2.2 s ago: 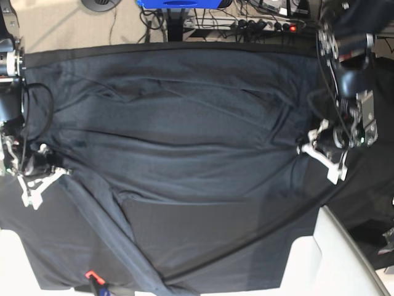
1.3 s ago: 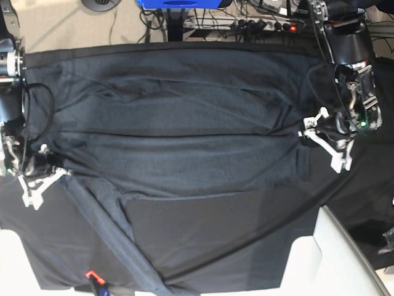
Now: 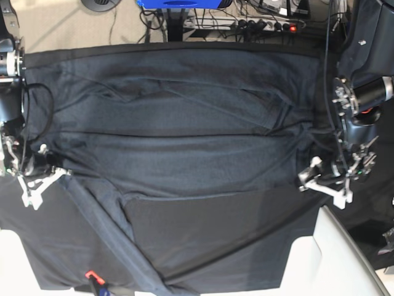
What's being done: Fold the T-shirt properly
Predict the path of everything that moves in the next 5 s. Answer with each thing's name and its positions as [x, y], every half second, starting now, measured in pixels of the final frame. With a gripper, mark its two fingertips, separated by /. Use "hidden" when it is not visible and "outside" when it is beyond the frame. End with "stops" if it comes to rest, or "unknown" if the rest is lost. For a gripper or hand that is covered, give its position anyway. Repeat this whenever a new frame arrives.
dark blue long-sleeved T-shirt: [169, 131] [169, 131] [169, 131] [169, 133] [169, 136] [169, 136] [166, 131] [161, 126] [157, 121] [155, 116] [153, 113]
robot's left gripper: [314, 176]/[297, 187] [309, 178]/[293, 184] [303, 178]/[302, 178] [309, 205]/[308, 205] [316, 207]/[316, 207] [314, 204]/[313, 204] [314, 184]/[313, 184] [322, 179]/[322, 179] [319, 146]/[318, 145] [322, 138]/[322, 138] [322, 132]/[322, 131]
robot's right gripper: [59, 177]/[59, 176] [59, 177]/[58, 177] [59, 177]/[59, 176] [58, 187]/[58, 187] [57, 207]/[56, 207] [56, 199]/[56, 199] [52, 193]/[51, 192] [53, 186]/[53, 186] [55, 168]/[55, 168] [42, 150]/[41, 150] [51, 136]/[50, 136]

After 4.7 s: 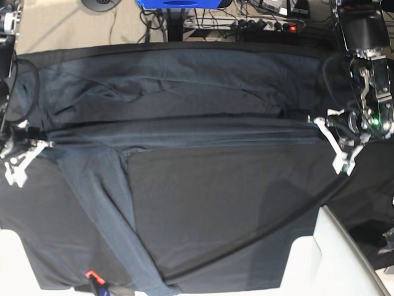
robot's left gripper: [322, 135]/[321, 134] [322, 127]/[321, 126] [323, 120]/[322, 119] [321, 111]/[321, 111] [321, 110]/[320, 110] [320, 109]/[319, 109] [341, 117]/[308, 105] [393, 118]/[364, 117] [387, 72]/[387, 72] [384, 73]/[384, 73] [382, 71]/[382, 71]
robot's right gripper: [42, 147]/[42, 147] [48, 131]/[48, 131] [45, 129]/[44, 129] [45, 125]/[44, 125] [44, 125]/[43, 125] [45, 125]/[42, 124] [45, 128]/[29, 122] [34, 180]/[18, 174] [67, 191]/[51, 188] [82, 184]/[66, 182] [82, 179]/[82, 179]

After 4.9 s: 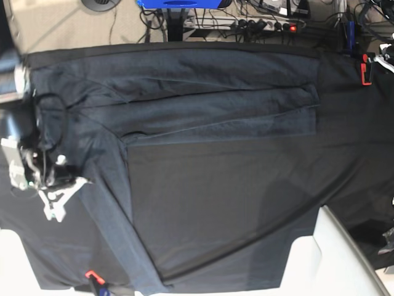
dark blue long-sleeved T-shirt: [156, 111] [159, 108] [161, 106] [161, 105] [161, 105] [161, 105] [161, 105] [161, 105] [164, 102] [167, 99] [167, 98]
robot's left gripper: [381, 71]/[381, 71] [369, 79]/[369, 79] [371, 81]/[371, 81] [374, 82]/[373, 82] [373, 81]/[373, 81] [374, 73]/[374, 73] [374, 70]/[374, 70] stops
robot's right gripper: [82, 186]/[81, 186] [94, 145]/[93, 145] [110, 110]/[110, 110] [110, 96]/[109, 96] [119, 109]/[100, 110] [109, 193]/[93, 187] [115, 189]/[99, 184] [109, 189]/[109, 189] [144, 160]/[144, 160] [186, 122]/[185, 122] [205, 89]/[205, 89]

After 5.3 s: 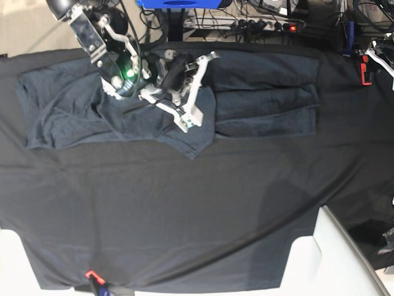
robot's left gripper: [373, 70]/[373, 70] [376, 70]/[376, 70] [377, 56]/[377, 56] [376, 56]/[376, 56] [384, 55]/[383, 55] [383, 56]/[383, 56] [373, 67]/[373, 67] [374, 67]/[374, 67] [374, 67]/[374, 67] [374, 71]/[374, 71] [376, 75]/[376, 75]
robot's right gripper: [205, 86]/[204, 86] [202, 106]/[187, 112] [165, 151]/[151, 153] [199, 150]/[185, 155] [199, 157]/[186, 162] [210, 147]/[209, 147] [265, 111]/[264, 112] [295, 100]/[295, 101] [312, 105]/[311, 106] [313, 94]/[309, 108] [203, 163]/[203, 164]

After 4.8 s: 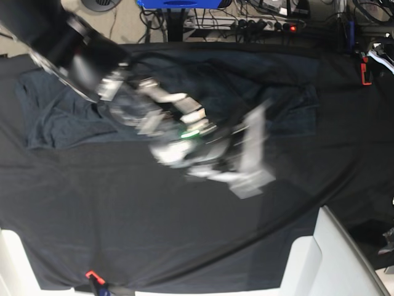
robot's left gripper: [376, 75]/[376, 75] [376, 75]/[376, 75] [376, 75]/[376, 75] [377, 76]/[377, 76] [377, 76]/[377, 76] [364, 87]/[364, 87] [328, 118]/[303, 117] [322, 108]/[299, 111] [316, 110]/[290, 112] [301, 113]/[277, 115] [290, 117]/[289, 118]
robot's right gripper: [267, 145]/[258, 154] [194, 132]/[194, 133] [185, 135]/[185, 135] [169, 150]/[169, 150] [174, 159]/[174, 159] [66, 169]/[66, 169] [60, 123]/[60, 123] stops

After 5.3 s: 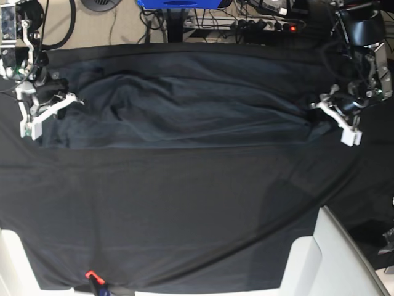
dark blue long-sleeved T-shirt: [180, 100] [174, 100] [168, 99] [160, 99] [152, 100] [150, 100] [149, 100] stops
robot's left gripper: [313, 124]/[311, 125] [304, 126]/[302, 125] [251, 115]/[249, 115] [220, 130]/[218, 129] [190, 132]/[188, 132] [184, 127]/[182, 127] [174, 130]/[171, 129] [152, 121]/[147, 118] [148, 118]/[143, 115] [143, 118]/[137, 114] [171, 159]/[143, 151]

